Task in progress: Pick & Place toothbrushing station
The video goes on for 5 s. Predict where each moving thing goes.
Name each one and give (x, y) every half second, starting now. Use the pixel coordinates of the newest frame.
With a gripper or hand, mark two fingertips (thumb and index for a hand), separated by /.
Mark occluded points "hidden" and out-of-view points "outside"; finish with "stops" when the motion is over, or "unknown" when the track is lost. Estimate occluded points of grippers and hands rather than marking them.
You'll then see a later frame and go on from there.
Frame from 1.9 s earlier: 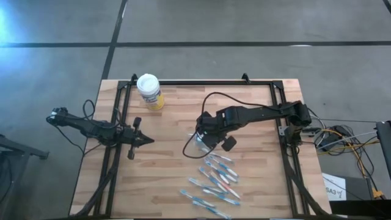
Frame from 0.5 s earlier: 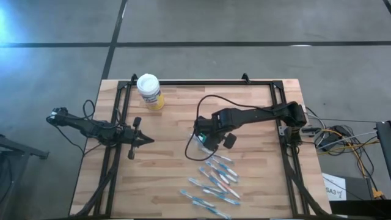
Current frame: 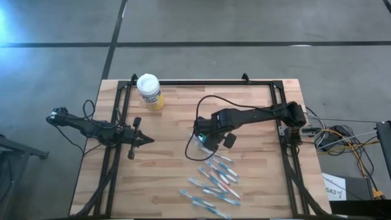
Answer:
robot's left gripper: (154, 141)/(154, 142) (154, 142)/(154, 142) (154, 142)/(154, 142) (154, 142)/(154, 142) (154, 142)/(154, 142) (157, 141)/(157, 141) (163, 135)/(163, 135) (173, 134)/(173, 134) (181, 130)/(181, 130) (188, 132)/(188, 132) (189, 133)/(189, 134)
robot's right gripper: (211, 137)/(208, 136) (210, 137)/(207, 135) (211, 137)/(207, 135) (211, 136)/(206, 133) (213, 133)/(210, 128) (207, 150)/(207, 148) (215, 148)/(215, 148) (220, 150)/(220, 150) (222, 147)/(222, 147) (221, 146)/(221, 146) (222, 140)/(222, 140)

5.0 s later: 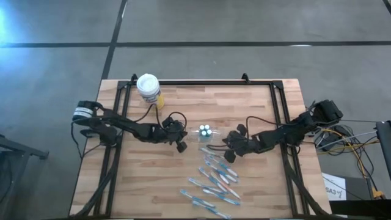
white and grey toothbrush: (217, 155) (217, 155) (217, 155) (217, 155) (217, 155) (217, 155) (217, 155) (217, 155) (218, 155) (215, 153) (213, 141)
robot's left gripper: (189, 133)/(189, 134) (189, 133)/(189, 133) (183, 134)/(183, 135) (169, 142)/(169, 143) (163, 145)/(163, 146) stops
robot's right gripper: (222, 140)/(222, 140) (223, 137)/(223, 137) (222, 140)/(222, 140) (217, 155)/(217, 155) (218, 158)/(218, 158) (229, 157)/(229, 157) (223, 159)/(224, 156) (218, 156)/(220, 150) (219, 156)/(220, 152) (217, 154)/(217, 154) (209, 150)/(209, 150)

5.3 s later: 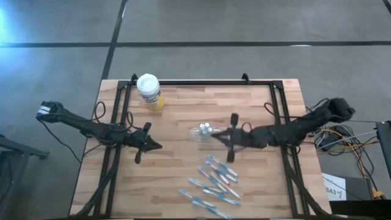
white and grey toothbrush: (211, 134) (218, 121) (217, 122) (216, 122) stops
robot's right gripper: (210, 133)/(210, 133) (219, 122)/(219, 122) (218, 122)/(218, 122) (216, 124)/(216, 124) (216, 124)/(216, 124) (217, 124)/(217, 124) (215, 127)/(216, 125) (215, 127)/(217, 122) (225, 143)/(225, 139) (221, 162)/(221, 162) (215, 168)/(215, 168)

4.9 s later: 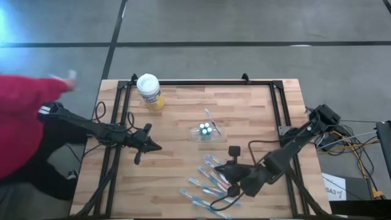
blue and white toothbrush: (223, 166) (223, 166) (223, 166) (223, 166) (223, 165) (222, 162) (216, 159) (206, 160) (200, 164) (201, 159) (194, 165)
hand on the right: (69, 79)/(74, 78) (87, 42)/(91, 43) (100, 10)/(104, 10) outside outside outside outside outside outside outside outside
robot's left gripper: (161, 148)/(161, 148) (161, 151)/(161, 151) (162, 151)/(162, 151) (162, 151)/(162, 151) (162, 150)/(162, 150) (162, 150)/(162, 150) (162, 148)/(162, 149) (164, 146)/(164, 148) (184, 156)/(181, 164) (190, 157)/(186, 170) (197, 152)/(195, 164)
robot's right gripper: (215, 168)/(215, 168) (231, 170)/(231, 170) (228, 169)/(229, 165) (226, 170)/(228, 164) (226, 169)/(228, 164) (228, 166)/(229, 163) (222, 159)/(222, 158) (209, 162)/(209, 161) (200, 160)/(200, 159) stops

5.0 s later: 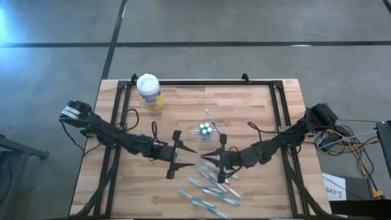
blue and white toothbrush: (194, 165) (181, 172) stops
blue and white toothbrush: (222, 170) (230, 170) (230, 170) (230, 170) (230, 170) (222, 167) (209, 164) (200, 158) (198, 157) (196, 156) (194, 155)
robot's left gripper: (197, 152)/(195, 164) (188, 156)/(188, 157) (166, 156)/(166, 156) (164, 158)/(164, 159) (164, 159)/(163, 160) (164, 159)/(163, 160) (165, 155)/(165, 156) (171, 144)/(170, 156) (182, 140)/(182, 151) (189, 147)/(188, 158) (188, 155)/(188, 156)
robot's right gripper: (201, 157)/(201, 156) (202, 158)/(202, 157) (221, 164)/(221, 163) (226, 173)/(229, 166) (230, 173)/(231, 166) (229, 166)/(229, 165) (204, 162)/(204, 161) (192, 156)/(192, 156) (188, 155)/(188, 155) stops

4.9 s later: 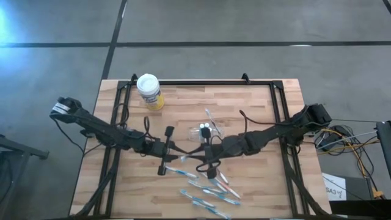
blue and white toothbrush: (195, 156) (189, 154) (183, 152) (179, 145) (175, 136) (172, 126) (186, 126) (194, 125) (196, 125) (199, 124) (199, 124)
robot's left gripper: (188, 153)/(187, 156) (188, 155)/(188, 156) (185, 154)/(185, 154) (164, 141)/(164, 141) (161, 137)/(161, 138) (175, 124)/(175, 124) (193, 126)/(193, 126) (194, 123)/(194, 123) (193, 118)/(194, 122) (186, 127)/(185, 133) (176, 131)/(176, 132)
robot's right gripper: (187, 155)/(187, 154) (187, 155)/(187, 153) (190, 156)/(190, 148) (207, 152)/(207, 146) (227, 141)/(227, 141) (226, 143)/(226, 143) (226, 143)/(226, 143) (226, 143)/(226, 143) (226, 143)/(226, 143) (226, 145)/(226, 145) (226, 147)/(226, 147)

